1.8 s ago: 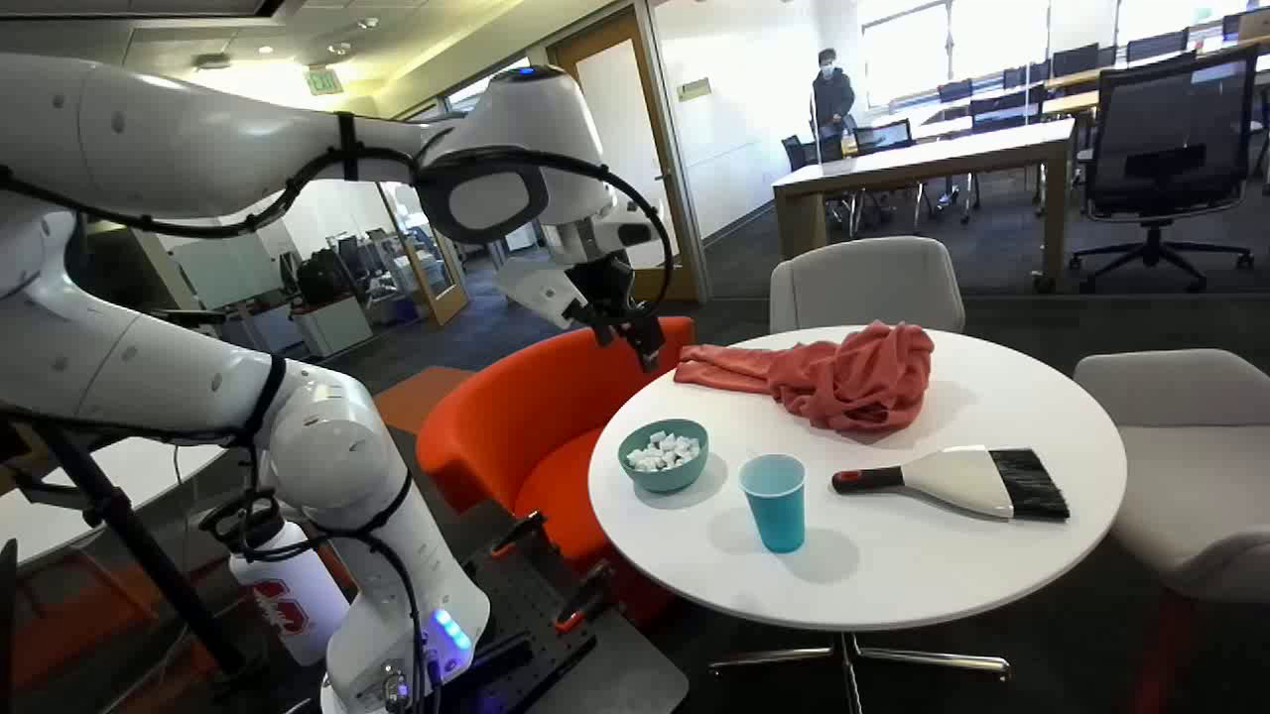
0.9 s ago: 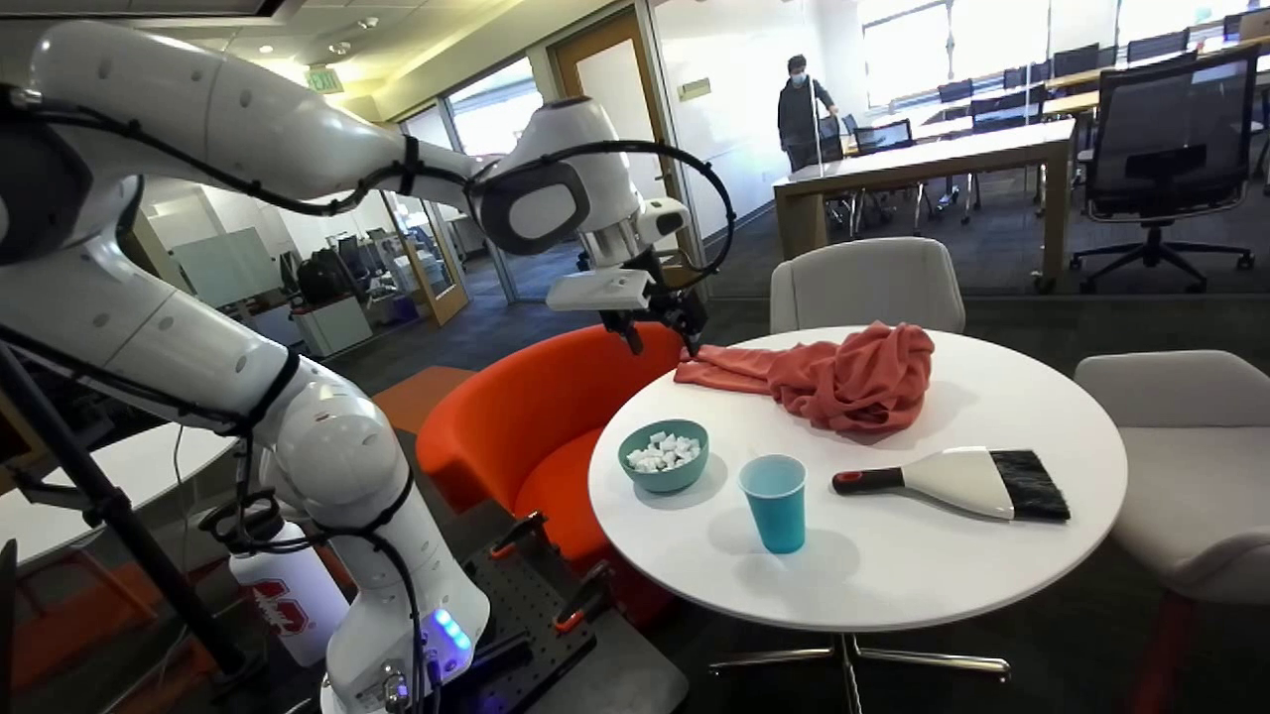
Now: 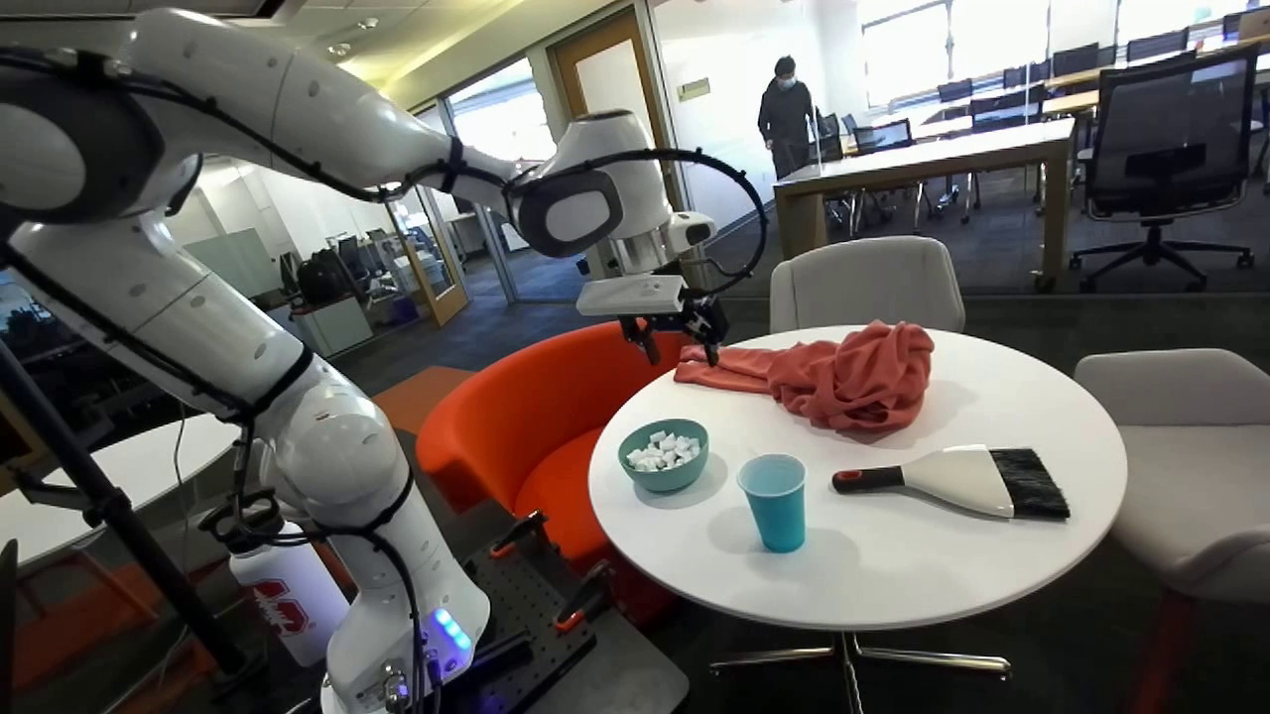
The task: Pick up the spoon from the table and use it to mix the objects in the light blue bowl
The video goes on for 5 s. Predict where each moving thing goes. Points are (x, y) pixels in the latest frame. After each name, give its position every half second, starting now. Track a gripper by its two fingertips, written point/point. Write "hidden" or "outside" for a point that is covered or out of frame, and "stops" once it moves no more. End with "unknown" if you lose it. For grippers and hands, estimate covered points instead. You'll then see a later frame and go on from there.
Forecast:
white plastic spoon: (762, 466) (762, 466) (762, 466) (762, 466) (762, 466) (762, 466) (762, 466) (762, 466) (762, 466) (759, 447) (733, 399)
gripper: (714, 362)/(660, 362) (765, 383)/(709, 391) (782, 407)/(729, 415) (785, 402)/(733, 413) (780, 417)/(734, 432) (778, 438)/(742, 449) (776, 443)/(744, 453) (776, 448)/(749, 456) (765, 452)/(759, 454) (760, 436)/(758, 436) (730, 383)/(729, 384)

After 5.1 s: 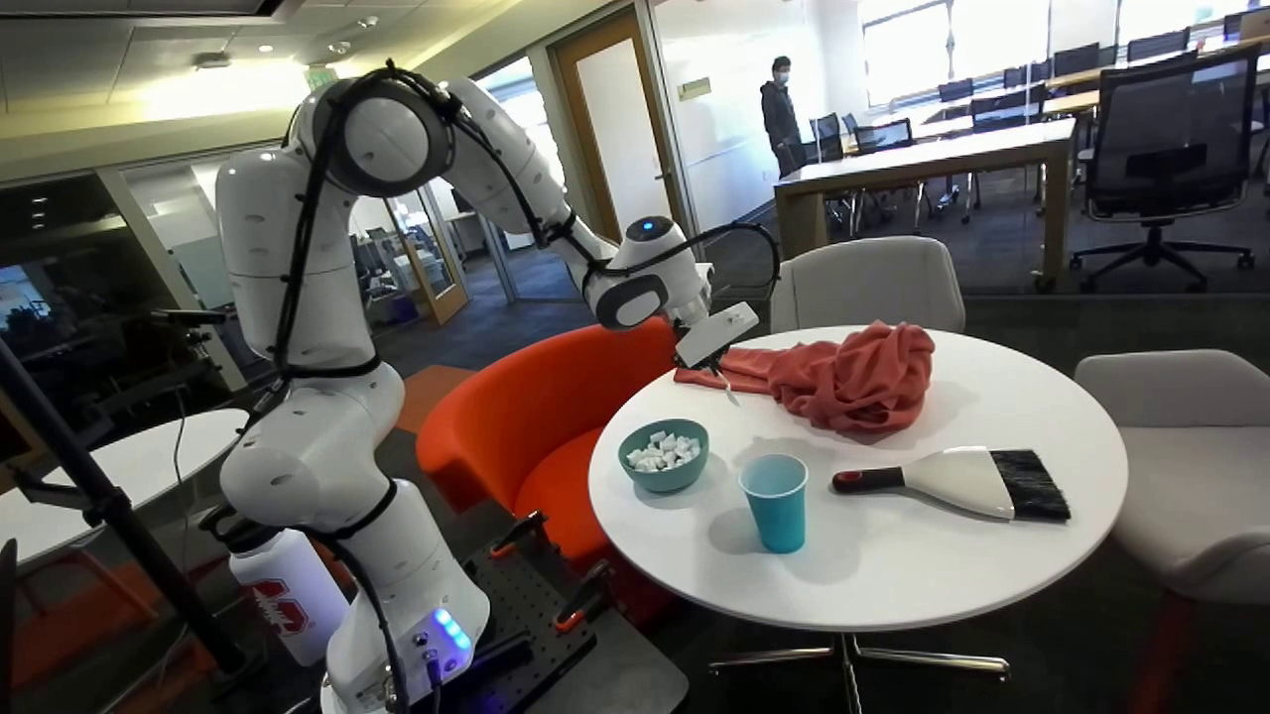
white plastic spoon: (724, 385) (721, 378) (724, 363) (700, 376) (675, 390) (658, 400) (655, 405) (652, 409) (647, 418) (645, 445) (641, 450)
gripper: (719, 372)/(717, 373) (708, 360)/(706, 361) (706, 337)/(704, 339) (679, 328)/(678, 330) (643, 340)/(642, 341) (638, 378)/(637, 379) (643, 388)/(642, 389) (629, 393)/(629, 394) (619, 400)/(619, 401) (614, 426)/(614, 427) (612, 432)/(612, 434)

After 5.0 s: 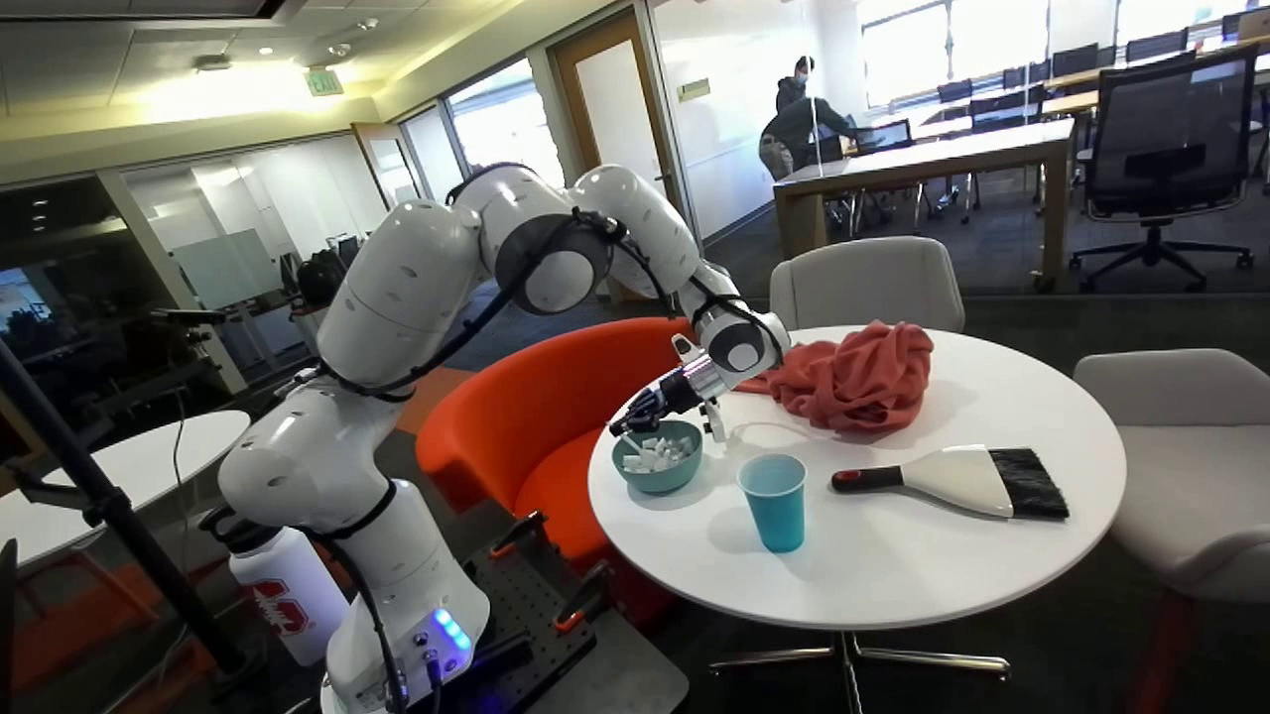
white plastic spoon: (641, 450) (652, 444) (663, 438) (646, 435) (631, 436) (629, 443) (639, 450) (654, 444) (643, 437) (643, 436) (669, 398)
gripper: (612, 432)/(612, 434) (625, 425)/(625, 426) (634, 420)/(634, 422) (619, 416)/(619, 417) (598, 413)/(598, 414) (599, 419)/(599, 420) (610, 430)/(610, 431) (630, 426)/(629, 427) (615, 418)/(615, 419) (617, 420)/(617, 421) (635, 386)/(634, 387)

